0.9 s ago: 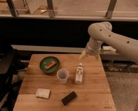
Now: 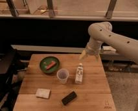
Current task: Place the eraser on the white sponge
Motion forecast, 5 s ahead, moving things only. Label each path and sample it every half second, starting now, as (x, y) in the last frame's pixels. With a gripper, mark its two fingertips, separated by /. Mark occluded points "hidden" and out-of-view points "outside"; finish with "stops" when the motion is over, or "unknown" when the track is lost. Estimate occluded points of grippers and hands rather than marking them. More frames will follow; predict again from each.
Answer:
robot's right gripper: (81, 61)/(96, 62) (81, 61)/(96, 62) (81, 62)/(97, 62) (80, 61)/(96, 62) (77, 67)/(92, 68) (75, 76)/(91, 77) (74, 81)/(90, 81) (72, 82)/(88, 83) (67, 87)/(82, 91) (67, 92)/(82, 98) (66, 94)/(80, 100)

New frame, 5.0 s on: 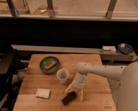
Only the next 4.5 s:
black eraser: (69, 98) (71, 99) (66, 95) (60, 92) (57, 92) (52, 92) (44, 92) (39, 91) (40, 91) (42, 91)
robot's right gripper: (66, 94)/(80, 100) (69, 96)/(76, 98) (71, 92)/(72, 93) (65, 88)/(66, 88) (60, 87)/(61, 87) (57, 87)/(58, 87) (47, 87)/(48, 87) (43, 86)/(44, 86) (39, 87)/(49, 87) (37, 87)/(52, 86)

